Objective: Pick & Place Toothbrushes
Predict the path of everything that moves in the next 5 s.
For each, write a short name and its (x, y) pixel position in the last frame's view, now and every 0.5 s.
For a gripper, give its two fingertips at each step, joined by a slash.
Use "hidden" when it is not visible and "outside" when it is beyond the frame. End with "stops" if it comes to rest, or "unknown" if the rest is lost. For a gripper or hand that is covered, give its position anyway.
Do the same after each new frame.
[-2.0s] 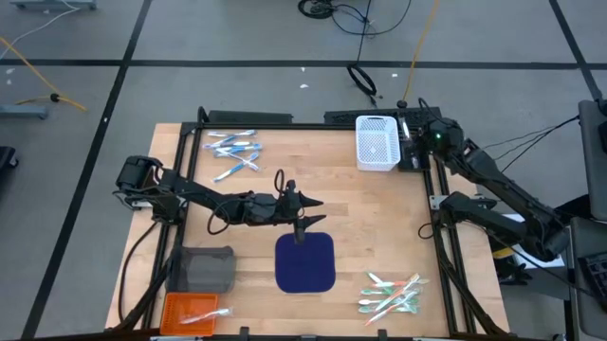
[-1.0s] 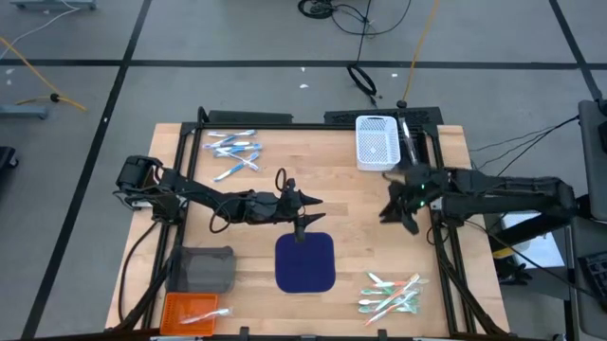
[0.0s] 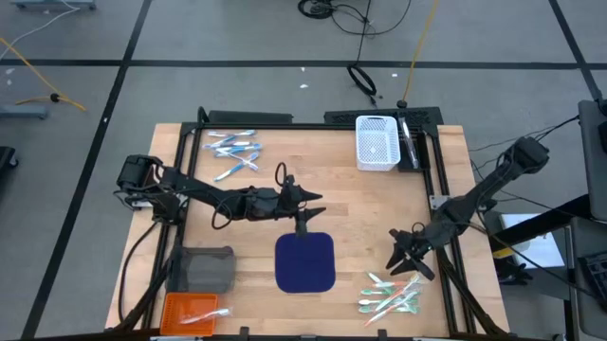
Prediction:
wrapped orange toothbrush: (400, 283) (400, 283) (400, 283) (398, 283) (396, 283) (390, 273) (378, 251) (368, 227) (363, 221) (359, 217) (359, 217)
wrapped orange toothbrush: (397, 293) (397, 293) (397, 293) (396, 293) (394, 294) (391, 293) (387, 289) (384, 276) (380, 269) (380, 262) (380, 262)
robot's left gripper: (323, 196)/(326, 208) (323, 196)/(326, 208) (323, 196)/(326, 208) (323, 196)/(326, 208) (323, 196)/(326, 208) (323, 196)/(326, 208) (323, 196)/(326, 208) (324, 197)/(327, 208) (327, 201)/(329, 213) (340, 205)/(342, 217) (356, 208)/(358, 221)
robot's right gripper: (392, 275)/(388, 270) (386, 281)/(383, 276) (380, 290)/(377, 284) (376, 289)/(373, 283) (374, 281)/(374, 280) (368, 282)/(368, 282) (360, 256)/(360, 256) (353, 220)/(353, 220) (349, 210)/(349, 210) (347, 205)/(347, 205) (347, 205)/(347, 205)

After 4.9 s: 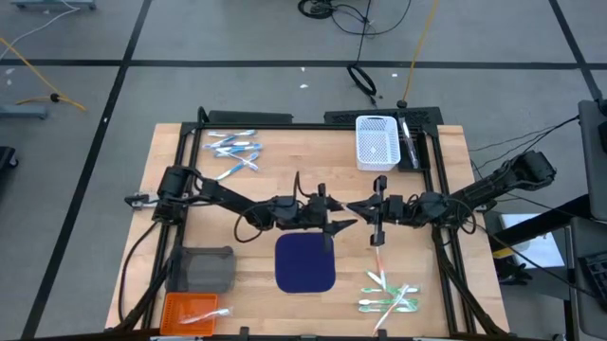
wrapped orange toothbrush: (359, 217) (359, 218) (349, 218) (338, 218) (321, 223) (285, 237) (260, 254) (227, 277) (204, 295) (195, 305) (190, 308)
robot's left gripper: (356, 208)/(357, 222) (357, 217)/(357, 218) (357, 217)/(357, 218) (355, 219)/(355, 220) (322, 223)/(322, 223) (286, 230)/(286, 231) (264, 254)/(264, 255) (237, 275)/(237, 275) (212, 285)/(212, 286) (202, 294)/(202, 294) (196, 299)/(196, 299)

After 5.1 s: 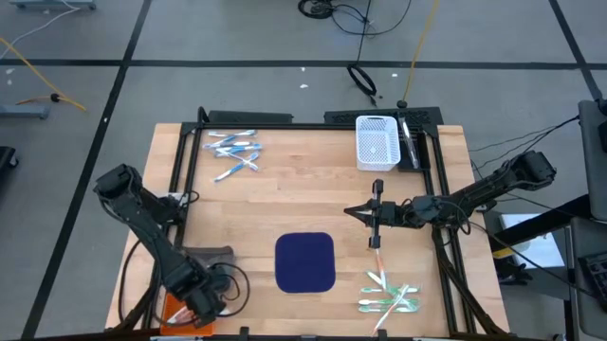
robot's left gripper: (195, 299)/(195, 300) (192, 301)/(192, 301) (190, 297)/(193, 303) (194, 295)/(197, 301) (213, 277)/(217, 284) (216, 229)/(220, 235) (227, 199)/(231, 204) (230, 183)/(234, 188) (229, 176)/(233, 180) (225, 172)/(229, 177) (226, 172)/(230, 176)

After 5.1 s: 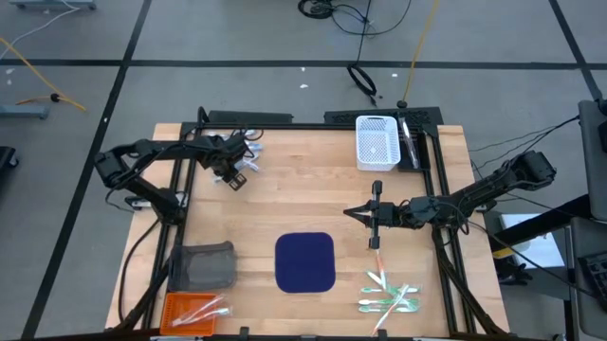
wrapped blue toothbrush: (236, 168) (239, 170) (249, 170) (269, 164) (294, 162) (318, 176) (327, 188) (336, 196) (348, 200) (355, 201) (355, 199)
wrapped navy and white toothbrush: (239, 159) (240, 160) (246, 161) (254, 161) stops
robot's left gripper: (227, 174)/(231, 178) (230, 178)/(230, 179) (243, 177)/(243, 177) (261, 170)/(261, 170) (285, 169)/(285, 169) (312, 183)/(312, 183) (320, 194)/(320, 195) (327, 201)/(327, 201) (339, 206)/(339, 207) (347, 206)/(347, 207) (348, 204)/(348, 204)
robot's right gripper: (344, 212)/(344, 212) (344, 212)/(344, 212) (344, 212)/(344, 211) (344, 212)/(344, 211) (343, 207)/(343, 207) (343, 203)/(343, 203) (344, 200)/(344, 200) (344, 204)/(345, 192) stops

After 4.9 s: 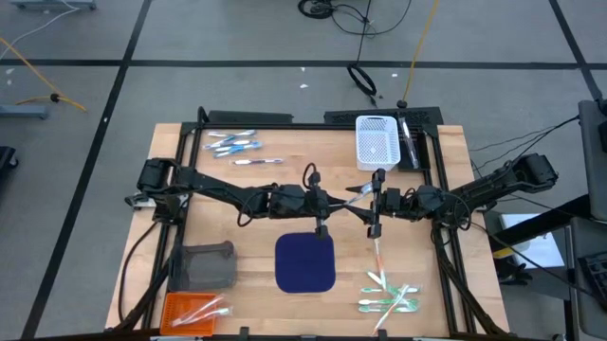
wrapped blue toothbrush: (355, 199) (355, 199) (355, 199) (356, 199) (361, 186) (369, 164) (378, 142) (378, 134) (374, 135) (369, 135) (367, 137)
robot's left gripper: (348, 204)/(348, 204) (348, 203)/(348, 204) (348, 203)/(348, 205) (348, 201)/(348, 206) (346, 196)/(349, 210) (345, 199)/(348, 212) (345, 205)/(347, 218) stops
robot's right gripper: (344, 205)/(346, 190) (344, 205)/(346, 190) (345, 198)/(345, 197) (344, 199)/(344, 198) (348, 194)/(348, 194) (361, 160)/(361, 159) (372, 130)/(373, 130) (371, 128)/(371, 128) (369, 130)/(369, 129) (367, 130)/(373, 127) (369, 127)/(378, 122)

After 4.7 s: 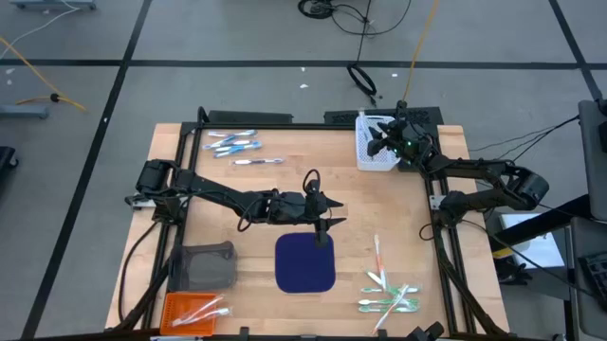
wrapped orange toothbrush: (380, 262) (380, 262) (380, 262) (380, 262) (380, 262) (380, 262) (380, 262) (380, 262) (377, 256) (372, 244) (366, 232)
robot's right gripper: (370, 127)/(377, 123) (365, 129)/(373, 124) (351, 178)/(352, 170) (356, 229)/(355, 221) (369, 254)/(371, 246) (381, 260)/(384, 253) (380, 264)/(385, 257) (379, 264)/(385, 258) (382, 261)/(382, 261) (378, 254)/(378, 254) (368, 228)/(368, 228)

